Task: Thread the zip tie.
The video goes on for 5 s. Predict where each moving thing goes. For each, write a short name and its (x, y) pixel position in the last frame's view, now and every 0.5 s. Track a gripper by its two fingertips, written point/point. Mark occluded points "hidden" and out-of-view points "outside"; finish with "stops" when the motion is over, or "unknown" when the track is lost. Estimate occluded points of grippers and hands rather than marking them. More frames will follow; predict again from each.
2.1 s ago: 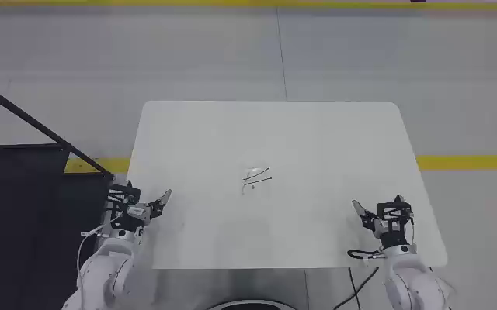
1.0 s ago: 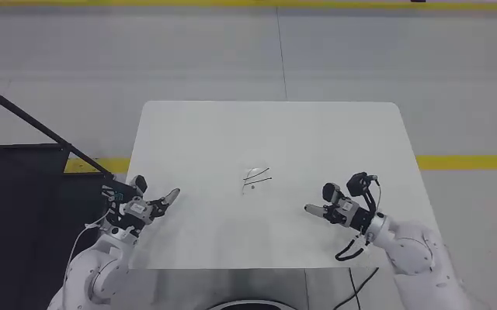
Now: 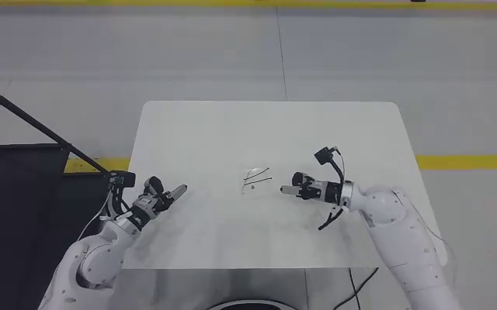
black zip tie: (258, 181) (258, 181) (258, 181) (258, 181) (260, 180) (265, 193) (262, 204) (252, 214) (244, 222) (241, 221) (240, 222)
robot's left gripper: (156, 180)/(187, 188) (155, 181)/(185, 187) (155, 181)/(185, 187) (155, 181)/(185, 187) (155, 181)/(185, 187) (175, 179)/(203, 197) (191, 184)/(216, 211) (208, 186)/(228, 221) (221, 196)/(234, 238) (236, 209)/(241, 225) (240, 213)/(243, 225)
robot's right gripper: (282, 190)/(294, 179) (272, 181)/(281, 177) (269, 178)/(276, 176) (267, 177)/(271, 176) (272, 172)/(272, 172) (277, 185)/(278, 185) (275, 195)/(275, 194) (261, 212)/(261, 211) (252, 215)/(252, 214) (248, 214)/(248, 214) (246, 215)/(246, 214)

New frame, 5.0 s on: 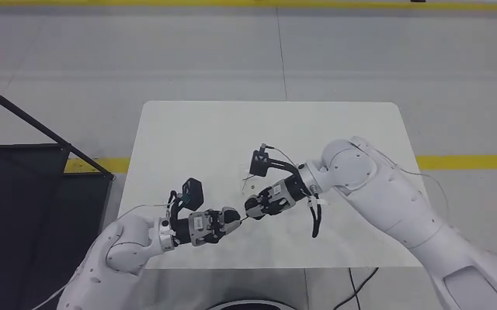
black zip tie: (240, 222) (240, 218) (237, 207) (233, 198) (238, 190) (241, 186) (242, 185) (242, 185) (243, 186) (245, 186) (248, 198)
robot's left gripper: (240, 213)/(243, 225) (243, 221)/(243, 221) (236, 204)/(236, 205) (234, 196)/(234, 197) (238, 184)/(238, 184) (244, 180)/(244, 181) (243, 179)/(243, 180) (242, 180)/(242, 180) (239, 174)/(242, 181) (218, 165)/(223, 187) (223, 176)/(226, 204)
robot's right gripper: (246, 215)/(246, 214) (246, 214)/(246, 214) (255, 217)/(255, 192) (269, 230)/(264, 194) (259, 238)/(254, 202) (239, 221)/(239, 201) (236, 208)/(237, 198) (236, 204)/(236, 202) (238, 203)/(238, 203) (245, 209)/(245, 209) (253, 219)/(253, 219)

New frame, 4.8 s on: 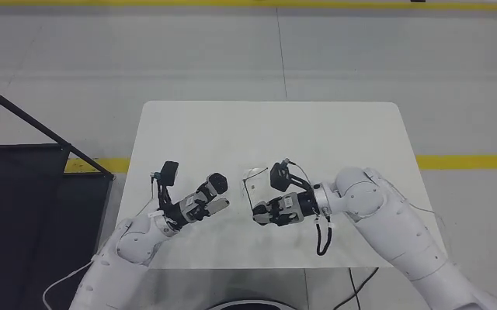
black zip tie: (248, 197) (246, 200) (247, 200) (247, 201) (247, 202) (247, 202) (240, 198) (224, 197) stops
robot's left gripper: (223, 177)/(226, 204) (227, 179)/(232, 205) (242, 183)/(245, 197) (246, 187)/(248, 195) (247, 190)/(249, 195) (249, 193)/(249, 194) (245, 189)/(245, 189) (222, 186)/(222, 186) stops
robot's right gripper: (253, 219)/(253, 219) (250, 222)/(250, 222) (251, 223)/(251, 222) (251, 224)/(251, 223) (250, 223)/(250, 223) (251, 223)/(251, 223) (252, 227)/(253, 211) (262, 194)/(282, 175) (259, 189)/(285, 173) (258, 173)/(279, 168) (261, 167)/(274, 166)

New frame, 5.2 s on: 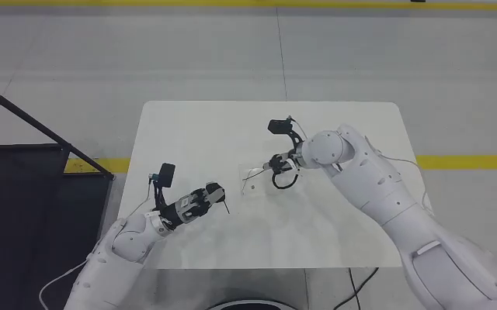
black zip tie: (223, 198) (223, 197) (222, 195) (222, 193) (223, 192) (223, 187) (228, 184) (237, 184) stops
black zip tie: (256, 174) (257, 171) (258, 168) (261, 166) (268, 165) (269, 172) (273, 173) (266, 180) (264, 179) (254, 177) (253, 177)
robot's left gripper: (224, 188)/(224, 188) (224, 188)/(224, 188) (224, 188)/(224, 188) (223, 181)/(223, 181) (222, 182)/(223, 182) (221, 178)/(221, 178) (227, 175)/(228, 175) (237, 176)/(237, 177) stops
robot's right gripper: (261, 167)/(272, 166) (263, 166)/(267, 165) (265, 160)/(265, 160) (272, 162)/(272, 162) (280, 161)/(281, 161) (282, 173)/(283, 173) (286, 169)/(286, 170) (282, 176)/(282, 176) (280, 176)/(281, 176) (270, 174)/(270, 174) (269, 174)/(270, 174)

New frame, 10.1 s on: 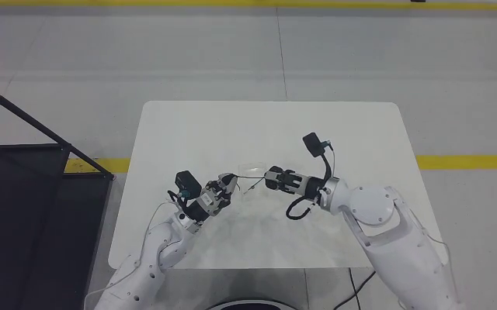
robot's right gripper: (265, 174)/(265, 174) (264, 173)/(264, 173) (262, 174)/(262, 174) (261, 172)/(261, 172) (259, 172)/(259, 173) (258, 172)/(259, 172) (253, 178)/(253, 178) (255, 175)/(255, 176) (256, 175)/(256, 176) (256, 172)/(256, 172) (258, 171)/(258, 171)

